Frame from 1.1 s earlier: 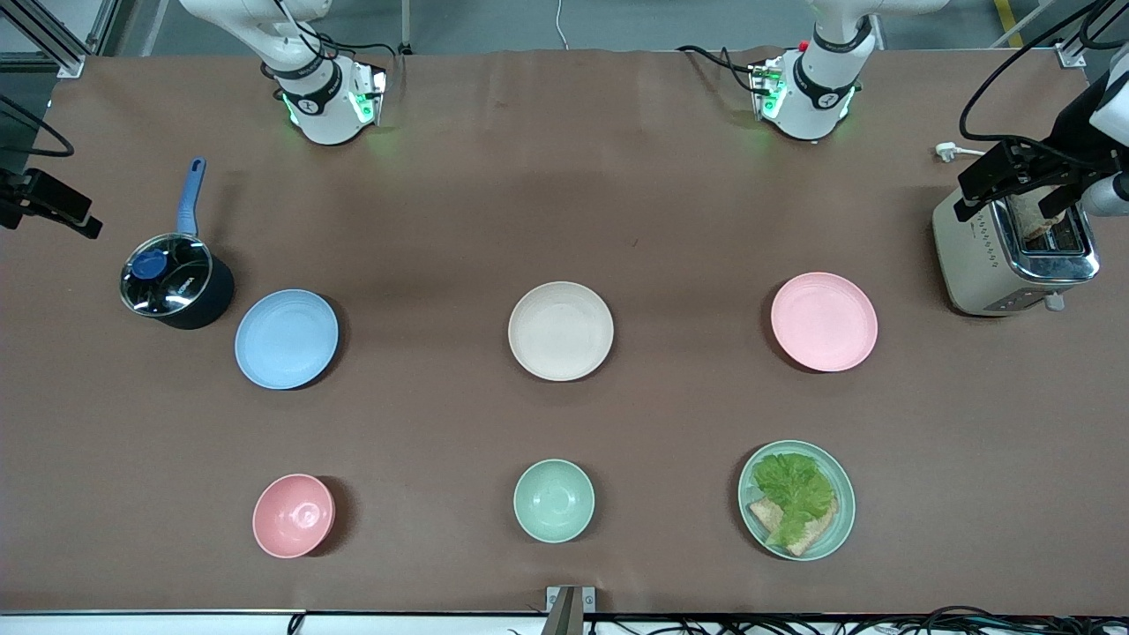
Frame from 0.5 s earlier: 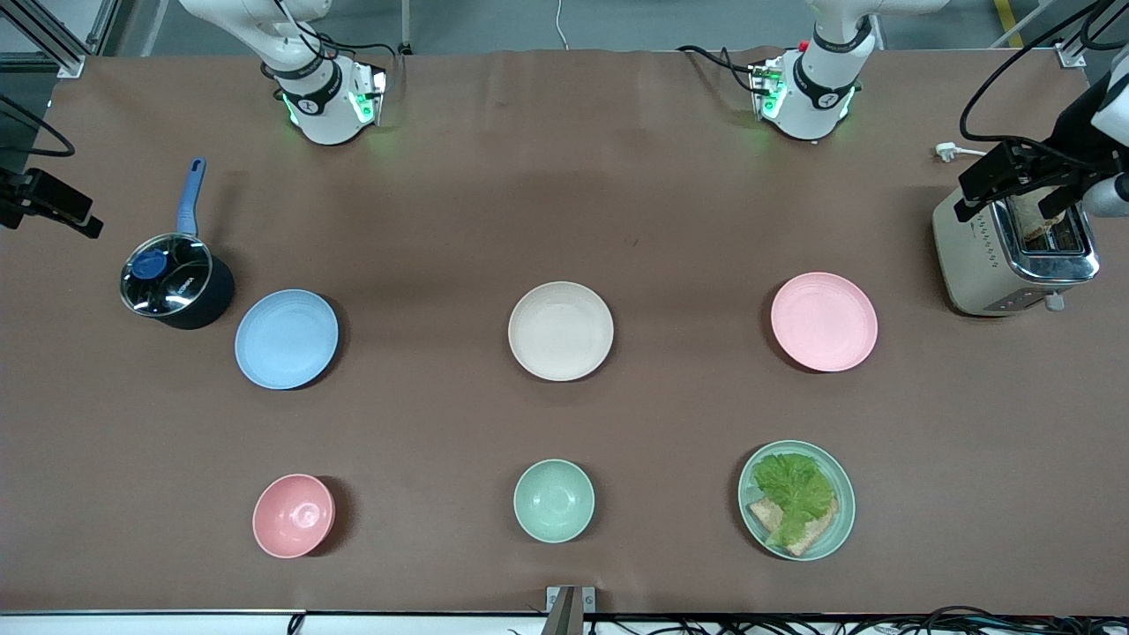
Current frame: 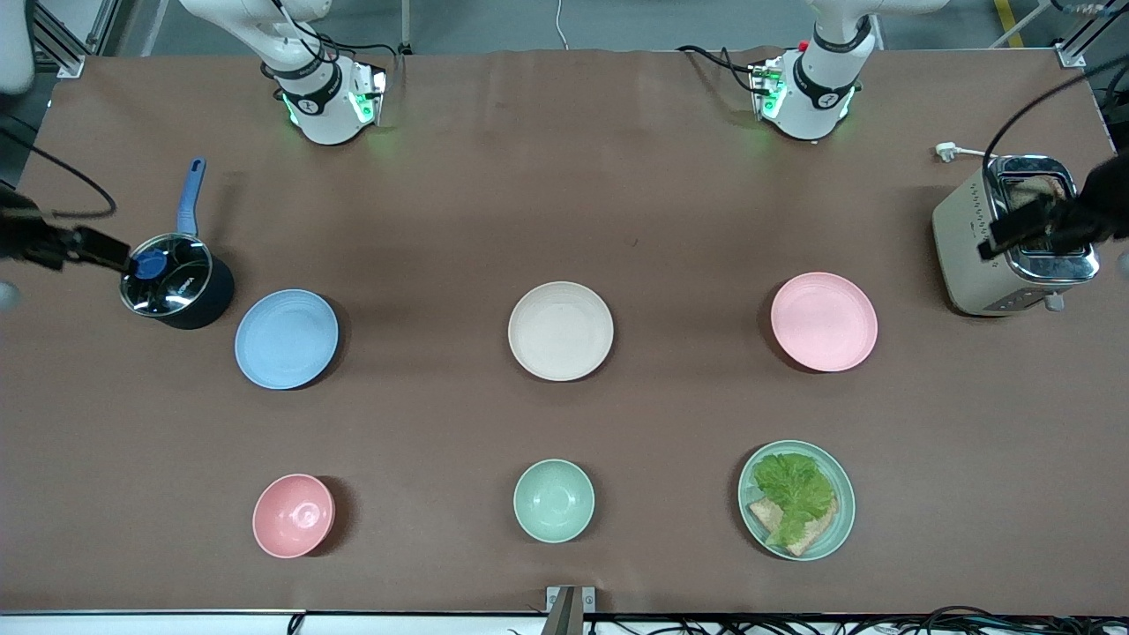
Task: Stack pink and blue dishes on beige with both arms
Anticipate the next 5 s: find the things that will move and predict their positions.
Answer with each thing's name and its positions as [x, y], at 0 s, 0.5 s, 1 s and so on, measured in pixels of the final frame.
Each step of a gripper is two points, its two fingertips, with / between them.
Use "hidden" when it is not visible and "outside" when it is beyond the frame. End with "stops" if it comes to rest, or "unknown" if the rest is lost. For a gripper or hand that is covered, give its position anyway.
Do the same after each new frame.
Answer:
blue plate: [286, 339] [286, 339] [286, 339] [286, 339] [286, 341] [248, 335] [270, 327] [331, 317] [400, 313] [471, 314] [510, 316]
pink plate: [824, 321] [824, 321] [824, 321] [824, 321] [819, 327] [794, 326] [673, 308] [584, 311] [564, 321] stops
robot's left gripper: [982, 254]/[1049, 251] [917, 336]/[969, 336] [870, 345]/[912, 346] [854, 335]/[880, 337] [855, 336]/[863, 336] [860, 336]/[862, 337] [720, 312]/[723, 313] [620, 322]/[623, 323] [599, 328]/[604, 329] [586, 337]/[620, 341] [696, 306]/[752, 307]
robot's right gripper: [65, 263]/[132, 268] [132, 324]/[176, 323] [211, 342]/[242, 340] [234, 340]/[253, 338] [246, 338]/[248, 338] [206, 337]/[208, 336] [193, 323]/[195, 323] [275, 308]/[278, 308] [339, 307]/[343, 307] [425, 305]/[428, 305] [489, 300]/[492, 300]

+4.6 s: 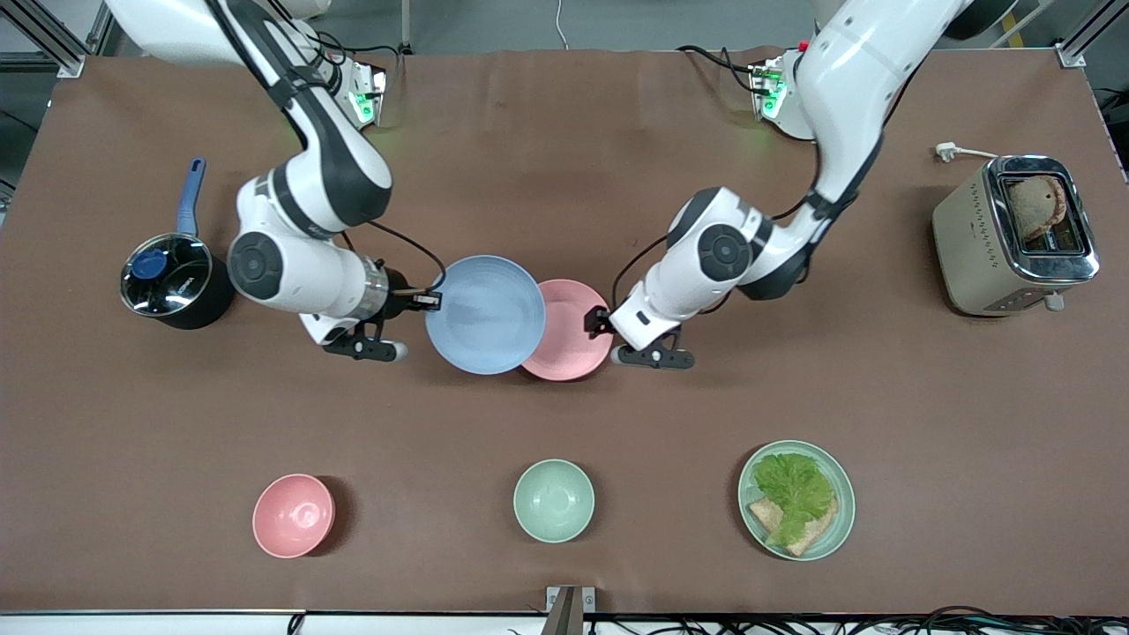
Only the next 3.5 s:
blue plate: [485, 314] [516, 316] [547, 318] [560, 322] stops
robot's left gripper: [593, 333]/[634, 337] [736, 303]/[794, 302] [917, 264]/[986, 265] [993, 203]/[1074, 203] [1021, 198]/[1108, 198] [1015, 205]/[1098, 203] [1023, 204]/[1106, 201] [1010, 202]/[1090, 201]
robot's right gripper: [434, 304]/[436, 305] [502, 300]/[504, 300] [517, 305]/[519, 305] [501, 306]/[526, 309] [379, 296]/[432, 301] [145, 271]/[207, 289] [30, 225]/[104, 237] [33, 227]/[106, 238]

